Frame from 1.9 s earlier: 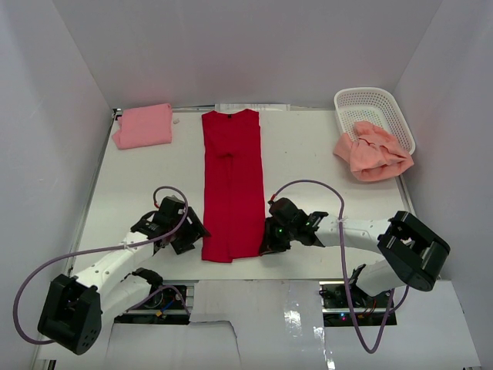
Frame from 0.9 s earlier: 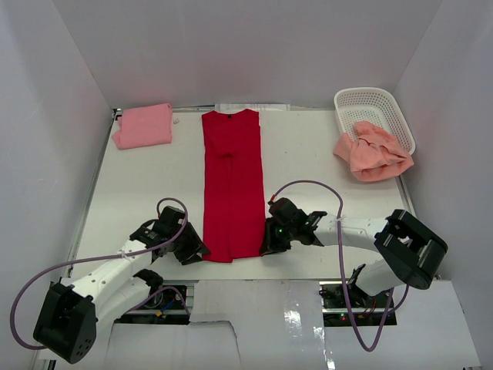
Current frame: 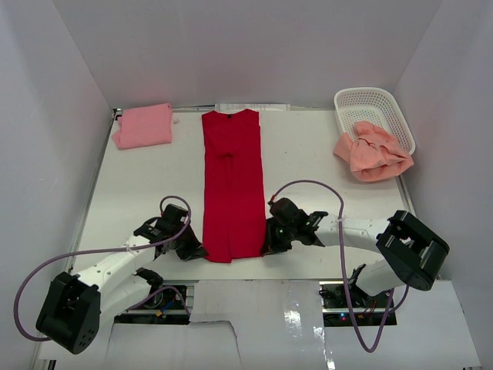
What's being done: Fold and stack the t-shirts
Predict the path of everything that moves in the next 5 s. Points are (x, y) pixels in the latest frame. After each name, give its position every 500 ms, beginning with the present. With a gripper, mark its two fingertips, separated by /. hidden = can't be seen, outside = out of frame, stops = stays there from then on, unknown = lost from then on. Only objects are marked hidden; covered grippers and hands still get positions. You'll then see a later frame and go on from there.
red t-shirt: (233, 187) (233, 184) (233, 180) (233, 170) (233, 165) (233, 162) (233, 159) stops
robot's left gripper: (207, 254)/(207, 254) (210, 244)/(210, 243) (214, 229)/(214, 229) (211, 209)/(211, 209) (209, 189)/(209, 189) (209, 180)/(209, 180) (208, 169)/(208, 169) (210, 171)/(210, 170) (210, 165)/(210, 165) (209, 165)/(213, 162) (204, 160)/(211, 152)
robot's right gripper: (262, 252)/(262, 252) (263, 251)/(263, 251) (260, 237)/(260, 237) (261, 214)/(261, 214) (259, 196)/(259, 196) (257, 179)/(257, 179) (254, 164)/(254, 164) (255, 163)/(255, 163) (255, 159)/(255, 159) (254, 156)/(256, 156) (249, 153)/(262, 152)

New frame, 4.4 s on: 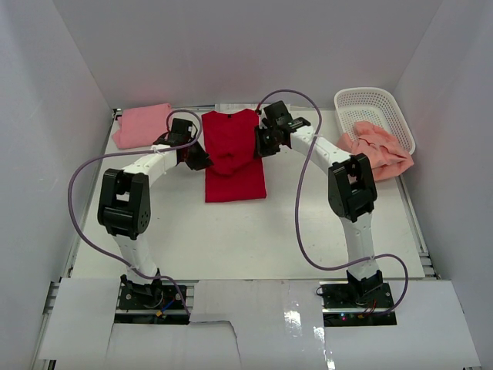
robot's left gripper: (210, 165)/(212, 163) (204, 161)/(211, 154) (222, 187)/(224, 186) (233, 191)/(233, 191) (236, 193)/(236, 193) (235, 194)/(235, 194) (235, 194)/(235, 194) (234, 196)/(234, 196) stops
robot's right gripper: (255, 157)/(256, 157) (249, 152)/(262, 151) (251, 178)/(251, 178) (237, 185)/(237, 185) (233, 182)/(233, 182) (232, 179)/(232, 179) (229, 158)/(229, 158) (240, 129)/(240, 129) (237, 172)/(237, 172) (232, 181)/(232, 181) (226, 165)/(226, 165)

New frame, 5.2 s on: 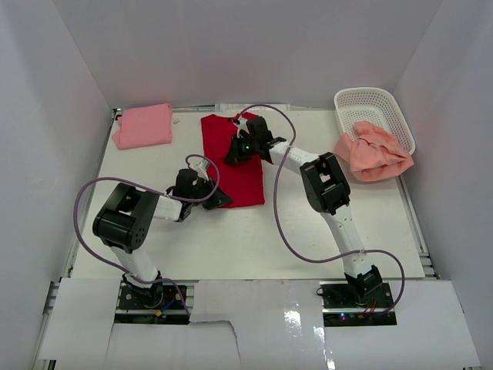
red t-shirt: (233, 161) (232, 167) (232, 171) (232, 172) (232, 172) (232, 172) (232, 172) (232, 172) (232, 172) (233, 178) (239, 190)
robot's left gripper: (232, 201)/(232, 201) (228, 212)/(228, 212) (229, 217)/(229, 217) (201, 202)/(213, 193) (199, 217)/(210, 205) (197, 219)/(208, 207) (198, 223)/(208, 212) (201, 216)/(210, 207) (204, 214)/(204, 214) (207, 220)/(207, 220) (209, 240)/(214, 235)
robot's right gripper: (225, 161)/(225, 161) (231, 154)/(237, 153) (254, 187)/(266, 186) (261, 216)/(272, 219) (255, 214)/(265, 219) (257, 213)/(262, 215) (261, 212)/(261, 212) (260, 212)/(260, 212) (260, 212)/(260, 212) (263, 218)/(263, 218) (270, 239)/(270, 239)

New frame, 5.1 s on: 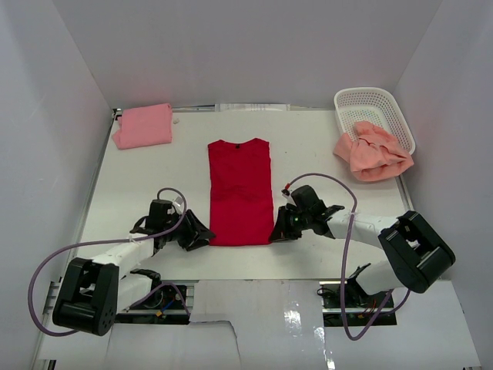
red t-shirt: (241, 193) (241, 194) (241, 194) (242, 195) (242, 193) (243, 189) (242, 179) (241, 175) (242, 172) (243, 169) (243, 165)
robot's left gripper: (208, 243)/(215, 236) (209, 247)/(216, 240) (212, 246)/(216, 241) (213, 244)/(213, 244) (213, 235)/(213, 235) (214, 219)/(214, 219) (215, 188)/(215, 188) (216, 169)/(216, 169) (218, 160)/(218, 160) (219, 149)/(219, 149) (221, 146)/(221, 146)
robot's right gripper: (270, 239)/(270, 239) (270, 241)/(270, 241) (270, 241)/(270, 241) (271, 242)/(271, 242) (268, 234)/(268, 234) (271, 223)/(271, 223) (266, 198)/(266, 198) (268, 180)/(268, 180) (270, 170)/(270, 170) (269, 161)/(269, 161) (271, 152)/(271, 152)

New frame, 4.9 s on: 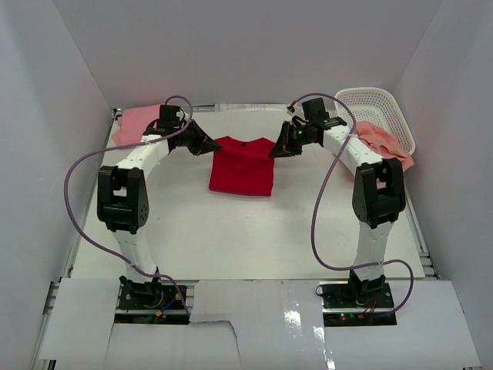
robot's left gripper: (220, 147)/(220, 147) (223, 138)/(223, 138) (218, 134)/(218, 134) (217, 141)/(217, 141) (216, 139)/(217, 138) (204, 131)/(214, 120) (225, 130)/(229, 127) (242, 143)/(242, 143) (232, 153)/(232, 153) (226, 154)/(232, 151) (196, 140)/(214, 132)
robot's right gripper: (270, 156)/(270, 156) (271, 146)/(271, 146) (267, 139)/(267, 139) (264, 142)/(264, 142) (265, 138)/(266, 138) (265, 129)/(270, 132) (260, 144)/(260, 144) (256, 151)/(256, 151) (260, 158)/(260, 158) (264, 160)/(264, 160) (265, 159)/(265, 159)

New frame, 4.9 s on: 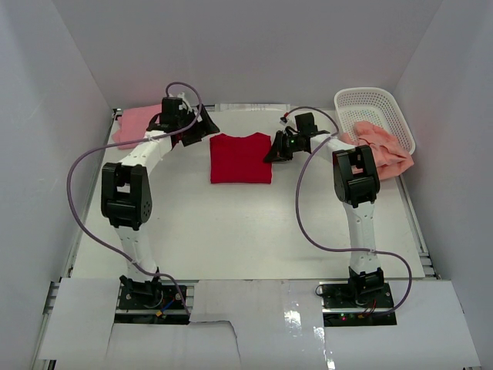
red t-shirt: (241, 159) (241, 159) (241, 159) (242, 159) (241, 159) (238, 159) (206, 143) (185, 132) (172, 122) (162, 115) (157, 110)
robot's left gripper: (201, 139)/(218, 131) (203, 158)/(218, 151) (209, 153)/(222, 147) (214, 149)/(222, 145) (220, 148)/(220, 148) (215, 147)/(215, 147) (191, 125)/(191, 125) (175, 115)/(175, 115) (153, 104)/(153, 104) (144, 93)/(144, 93) (138, 89)/(138, 89)
robot's right gripper: (264, 160)/(264, 160) (267, 138)/(272, 139) (271, 142)/(276, 143) (274, 143)/(279, 144) (278, 149)/(283, 149) (286, 154)/(292, 154) (287, 158)/(292, 159) (286, 163)/(292, 163) (286, 169)/(292, 170) (285, 179)/(291, 180) (282, 181)/(288, 182)

